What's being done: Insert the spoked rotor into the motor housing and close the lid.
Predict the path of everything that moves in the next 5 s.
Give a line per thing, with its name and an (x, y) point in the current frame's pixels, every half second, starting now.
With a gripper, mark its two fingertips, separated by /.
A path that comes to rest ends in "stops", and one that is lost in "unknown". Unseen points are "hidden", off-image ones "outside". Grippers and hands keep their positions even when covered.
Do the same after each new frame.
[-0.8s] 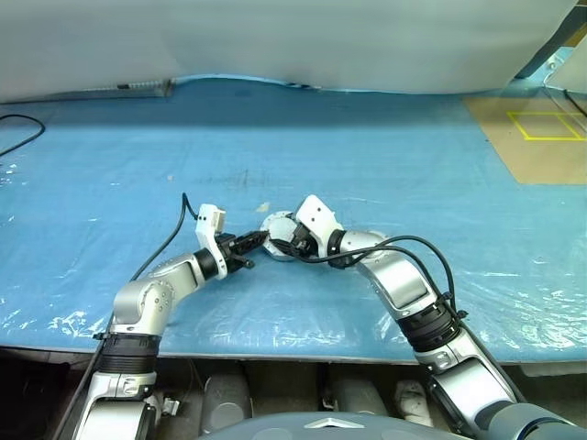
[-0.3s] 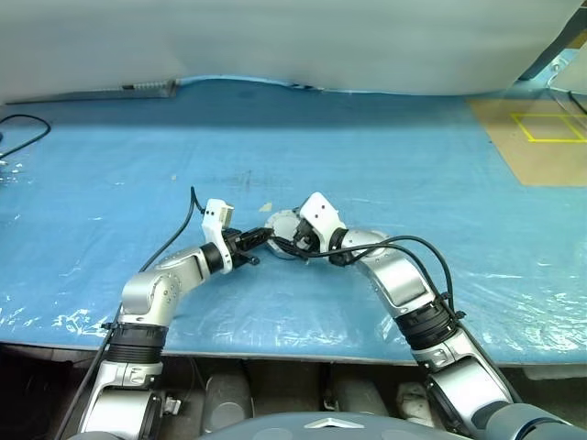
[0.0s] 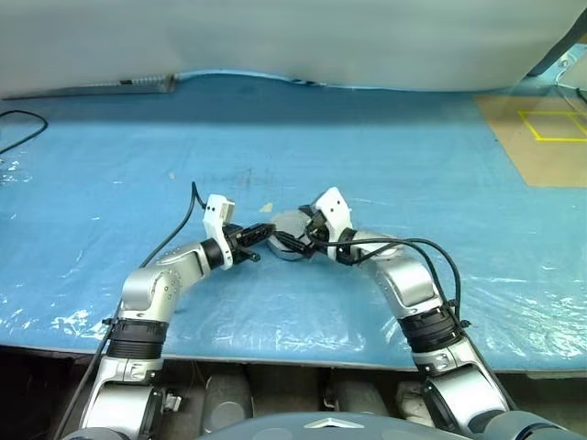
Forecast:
round grey motor housing with lid: (291, 235) (295, 234) (301, 235) (306, 234) (310, 234) (310, 234) (310, 234) (309, 236) (304, 230) (283, 196) (273, 198)
left gripper: (275, 226)/(270, 235) (272, 233)/(267, 240) (278, 230)/(272, 238) (284, 235)/(278, 242) (289, 238)/(282, 246) (289, 238)/(282, 246) (288, 238)/(281, 246) (287, 239)/(280, 246) (270, 207)/(266, 217) (257, 192)/(258, 214) (265, 189)/(264, 211)
right gripper: (273, 232)/(299, 208) (272, 230)/(294, 203) (279, 226)/(303, 203) (293, 220)/(318, 203) (307, 215)/(334, 204) (314, 222)/(330, 226) (315, 223)/(321, 236) (322, 227)/(324, 241) (319, 220)/(320, 236) (300, 189)/(301, 205) (291, 189)/(292, 205)

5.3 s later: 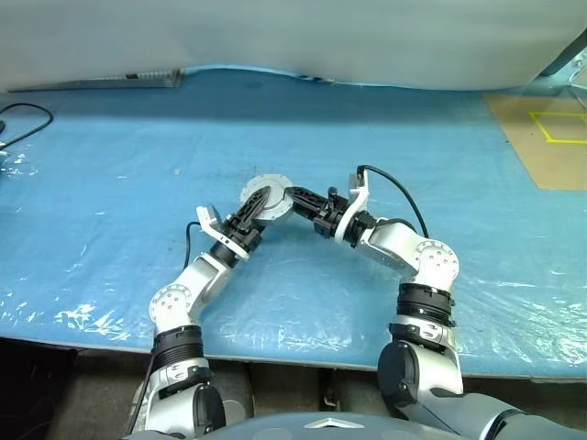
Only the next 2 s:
round grey motor housing with lid: (267, 199) (254, 187) (239, 169) (233, 178) (227, 185)
left gripper: (270, 187)/(268, 210) (256, 175)/(255, 197) (243, 156)/(242, 173) (240, 171)/(236, 186) (235, 181)/(230, 194)
right gripper: (285, 190)/(287, 205) (299, 176)/(308, 201) (284, 230)/(312, 206) (284, 239)/(311, 213) (284, 243)/(311, 218)

